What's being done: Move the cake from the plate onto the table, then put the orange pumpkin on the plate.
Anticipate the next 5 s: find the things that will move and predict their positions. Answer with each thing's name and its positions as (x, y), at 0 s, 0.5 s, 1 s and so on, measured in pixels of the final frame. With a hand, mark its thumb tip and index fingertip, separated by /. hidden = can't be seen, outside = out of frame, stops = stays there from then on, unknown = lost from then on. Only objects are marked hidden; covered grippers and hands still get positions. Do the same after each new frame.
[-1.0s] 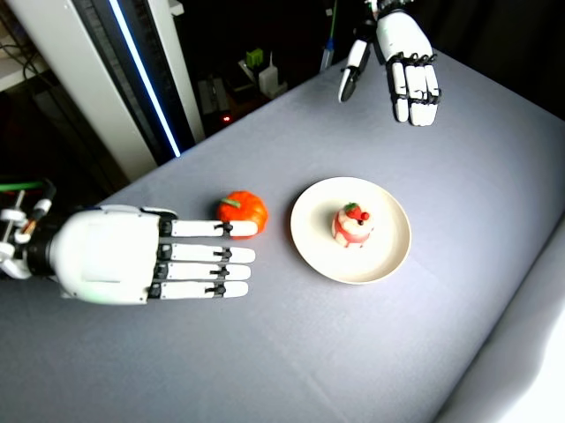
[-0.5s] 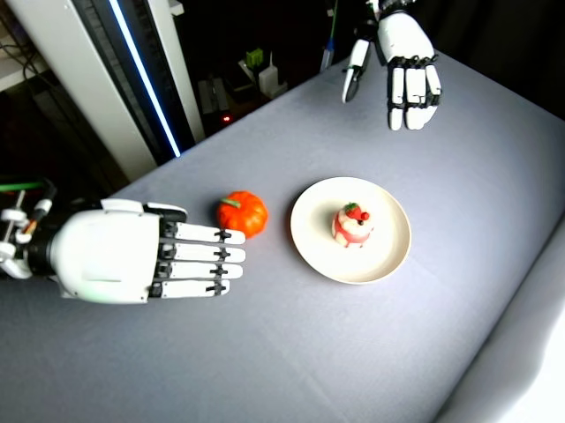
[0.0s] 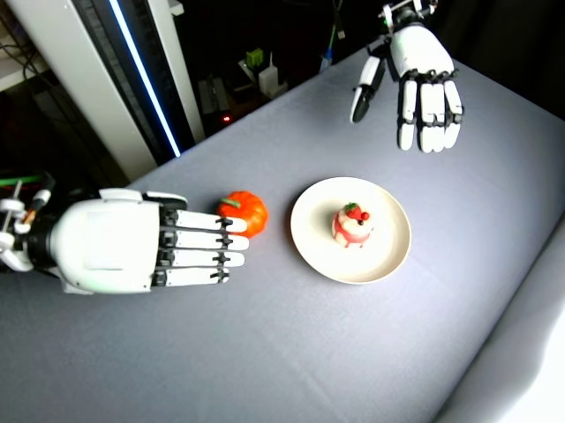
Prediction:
strawberry cake: (352, 226) (352, 226) (352, 226) (352, 222) (353, 213) (377, 159) (376, 142) stops
left robot hand: (185, 205)/(246, 226) (188, 207)/(249, 222) (190, 209)/(253, 219) (192, 207)/(256, 214) (191, 207)/(255, 214) (191, 206)/(255, 213) (191, 206)/(255, 210) (204, 204)/(257, 207) (220, 202)/(259, 204) (235, 200)/(262, 201) (278, 198)/(304, 198)
right robot hand: (355, 121)/(405, 149) (344, 155)/(383, 195) (332, 189)/(361, 241) (338, 197)/(357, 244) (345, 199)/(357, 234) (367, 148)/(382, 177) (365, 136)/(382, 158) (359, 124)/(389, 141) (355, 110)/(400, 122) (351, 96)/(411, 103) (350, 93)/(414, 95)

